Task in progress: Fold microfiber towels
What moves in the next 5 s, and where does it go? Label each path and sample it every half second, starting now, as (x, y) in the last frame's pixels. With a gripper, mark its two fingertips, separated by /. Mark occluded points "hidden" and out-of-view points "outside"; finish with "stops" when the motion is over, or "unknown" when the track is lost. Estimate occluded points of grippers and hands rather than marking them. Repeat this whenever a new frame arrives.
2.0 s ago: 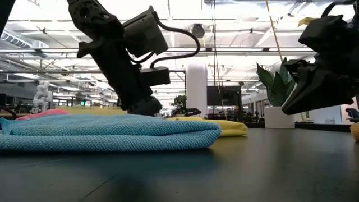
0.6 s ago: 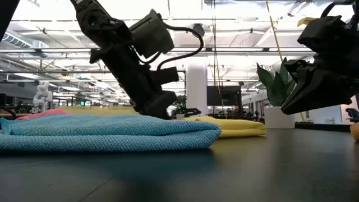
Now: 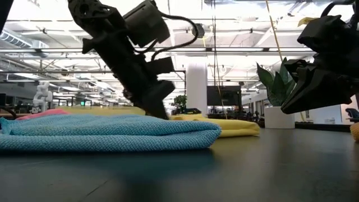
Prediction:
yellow microfiber towel: (209, 127) (203, 126) (201, 127) (201, 127) (201, 127) (200, 123) (196, 125) (193, 126) (190, 128) stops
left gripper: (167, 122)/(170, 121) (162, 121)/(165, 120) (162, 118)/(164, 117) (162, 115)/(164, 114) (155, 123)/(158, 122) (145, 127)/(148, 126) (144, 127)/(147, 126) (143, 127)/(146, 126) (142, 127)/(145, 126) (152, 119)/(155, 118) (141, 127)/(145, 126)
right gripper: (286, 113)/(282, 110) (261, 107)/(254, 102) (248, 115)/(241, 108) (237, 126)/(232, 118) (236, 128)/(233, 123) (248, 129)/(246, 126) (240, 132)/(237, 129) (233, 135)/(229, 133) (225, 139)/(221, 136) (213, 97)/(210, 95) (211, 123)/(208, 121)

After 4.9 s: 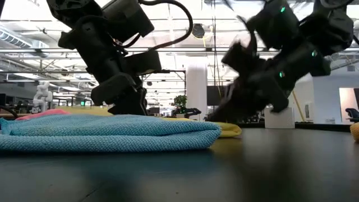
yellow microfiber towel: (191, 128) (182, 121) (175, 120) (177, 124) (182, 127) (200, 121) (201, 127) (199, 128) (197, 128) stops
left gripper: (145, 129)/(148, 127) (128, 121)/(132, 119) (125, 113)/(130, 112) (126, 120)/(134, 118) (155, 92)/(158, 88) (174, 82)/(179, 78) (175, 117)/(178, 114) (169, 120)/(173, 118) (164, 123)/(169, 121) (162, 123)/(167, 122) (170, 108)/(174, 106)
right gripper: (209, 123)/(206, 121) (216, 123)/(213, 121) (206, 109)/(203, 105) (178, 105)/(175, 102) (187, 118)/(184, 116) (208, 107)/(205, 105) (212, 105)/(209, 103) (208, 105)/(205, 102) (203, 106)/(200, 103) (193, 111)/(191, 108) (198, 113)/(196, 110)

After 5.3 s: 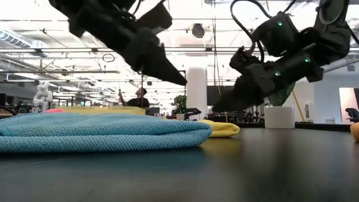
yellow microfiber towel: (195, 128) (194, 127) (196, 126) (198, 126) (196, 128) (196, 128) (194, 127) (190, 122) (188, 117) (188, 118) (189, 122)
left gripper: (185, 85)/(187, 82) (171, 113)/(174, 111) (169, 121)/(172, 119) (174, 111)/(178, 109) (171, 103)/(175, 100) (173, 104)/(183, 98) (175, 107)/(186, 100) (177, 119)/(185, 105) (166, 124)/(172, 118) (168, 123)/(174, 115) (176, 122)/(183, 105)
right gripper: (214, 112)/(212, 109) (219, 123)/(216, 120) (221, 123)/(217, 120) (223, 114)/(216, 112) (233, 115)/(218, 111) (235, 127)/(222, 116) (223, 132)/(223, 121) (216, 121)/(215, 115) (216, 111)/(214, 107) (218, 113)/(216, 109) (220, 118)/(218, 114)

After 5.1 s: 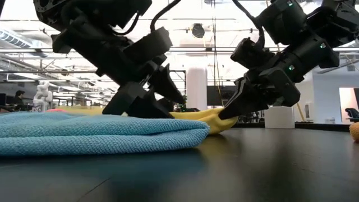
yellow microfiber towel: (190, 123) (190, 123) (192, 124) (194, 124) (198, 123) (203, 122) (209, 119) (216, 106) (217, 97) (211, 99) (207, 113)
left gripper: (177, 121)/(185, 103) (178, 122)/(183, 116) (171, 123)/(174, 121) (171, 123)/(174, 121) (178, 123)/(180, 121) (182, 120)/(185, 118) (177, 114)/(180, 112) (176, 121)/(179, 119) (173, 124)/(176, 122) (171, 125)/(174, 123) (167, 118)/(170, 116)
right gripper: (220, 119)/(218, 115) (220, 119)/(218, 115) (223, 123)/(221, 119) (225, 109)/(216, 102) (216, 119)/(209, 105) (206, 132)/(205, 113) (210, 123)/(209, 117) (217, 101)/(215, 96) (219, 79)/(217, 74) (214, 74)/(211, 70) (202, 101)/(199, 97)

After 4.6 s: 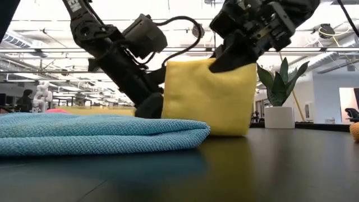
yellow microfiber towel: (209, 98) (206, 117) (206, 123) (197, 125) (191, 124) (188, 124) (193, 125) (192, 124) (196, 124) (202, 125) (205, 125)
left gripper: (172, 128)/(175, 126) (165, 116)/(168, 114) (173, 98)/(176, 97) (173, 113)/(176, 112) (172, 121)/(175, 119) (173, 119)/(176, 117) (174, 114)/(177, 112) (179, 122)/(182, 121) (182, 123)/(184, 122) (182, 119)/(185, 117) (183, 117)/(186, 115)
right gripper: (211, 72)/(209, 67) (200, 109)/(197, 105) (197, 118)/(195, 114) (191, 119)/(189, 116) (185, 120)/(183, 117) (196, 102)/(193, 99) (218, 118)/(215, 116) (214, 111)/(211, 109) (215, 111)/(212, 109) (219, 116)/(217, 114) (220, 116)/(217, 114)

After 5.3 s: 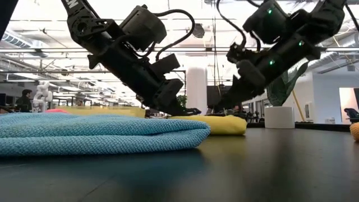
yellow microfiber towel: (205, 125) (205, 125) (205, 125) (205, 125) (205, 125) (205, 125) (205, 125) (205, 125) (205, 125) (211, 124) (220, 120)
translucent yellow bin: (101, 116) (101, 116) (101, 116) (101, 116) (102, 116) (113, 115) (142, 113) (157, 112) (163, 112) (160, 113) (160, 115)
left gripper: (183, 117)/(186, 115) (147, 110)/(150, 109) (125, 104)/(128, 103) (135, 104)/(141, 102) (136, 110)/(144, 107) (141, 119)/(145, 117) (148, 116)/(151, 114) (149, 116)/(153, 113) (144, 115)/(148, 113) (131, 106)/(134, 104) (128, 88)/(132, 86)
right gripper: (216, 112)/(213, 109) (229, 104)/(227, 102) (234, 100)/(231, 98) (234, 99)/(232, 97) (234, 99)/(232, 97) (236, 101)/(233, 97) (233, 106)/(226, 102) (224, 110)/(214, 105) (213, 122)/(207, 111) (212, 130)/(211, 117) (219, 124)/(220, 115)

